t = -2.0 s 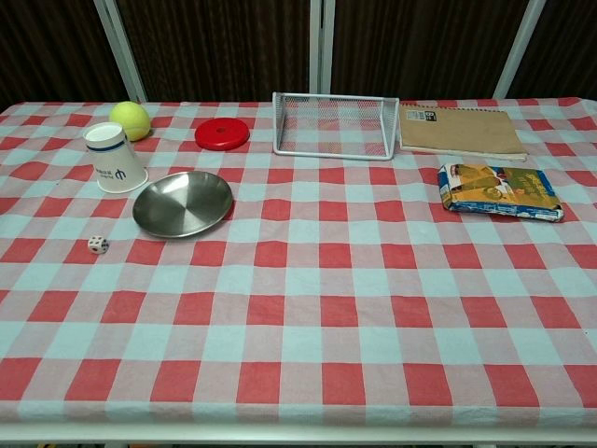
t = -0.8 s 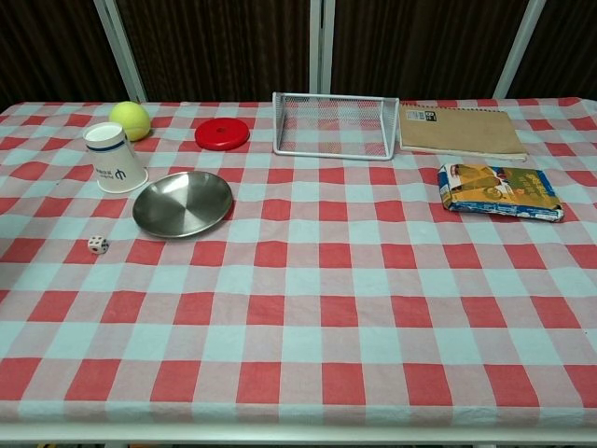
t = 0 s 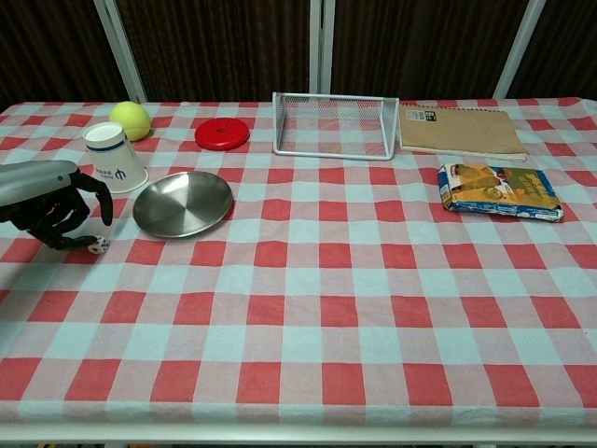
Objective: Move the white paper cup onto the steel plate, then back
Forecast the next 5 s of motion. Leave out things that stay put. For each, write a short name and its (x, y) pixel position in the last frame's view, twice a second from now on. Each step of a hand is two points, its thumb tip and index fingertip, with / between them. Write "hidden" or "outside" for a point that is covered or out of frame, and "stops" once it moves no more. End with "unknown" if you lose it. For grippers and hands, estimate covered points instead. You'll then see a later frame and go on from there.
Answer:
white die: (98, 245) (98, 244) (112, 226) (157, 194) (182, 199) (188, 200) stops
white paper cup: (115, 159) (115, 159) (115, 159) (115, 159) (115, 159) (115, 159) (115, 159) (114, 159) (115, 153) (142, 144) (176, 171)
black robot hand: (96, 240)/(108, 223) (95, 248)/(106, 234) (111, 232)/(119, 219) (155, 199)/(162, 186) (160, 189)/(170, 168) (96, 146)/(102, 108) (88, 147)/(84, 109) (121, 159)/(121, 126) (124, 143)/(123, 122) (149, 133)/(152, 111) (186, 162)/(190, 139)

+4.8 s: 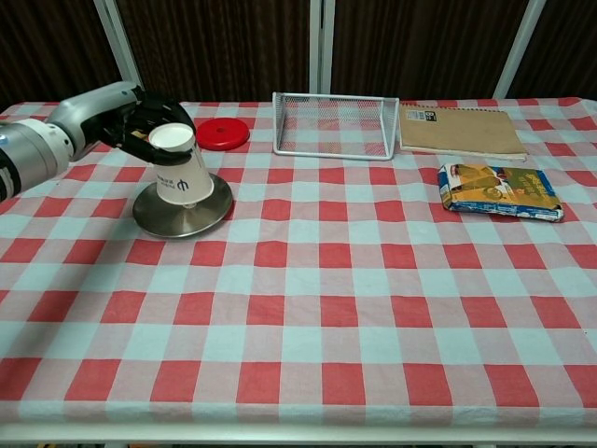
white paper cup: (180, 166) (170, 179) (165, 176) (166, 178) (182, 193) (178, 189) (165, 179) (169, 185) (168, 187) (173, 191) (134, 146)
round steel plate: (183, 204) (177, 200) (177, 199) (177, 200) (181, 203) (178, 201) (170, 194) (170, 197) (175, 203) (179, 206) (180, 207)
black robot hand: (189, 157)/(195, 133) (180, 169)/(183, 148) (175, 165)/(177, 144) (176, 168)/(177, 146) (191, 185)/(196, 162) (189, 181)/(193, 159) (176, 170)/(178, 148) (180, 177)/(182, 155) (178, 178)/(182, 156) (183, 181)/(187, 159) (143, 135)/(143, 112)

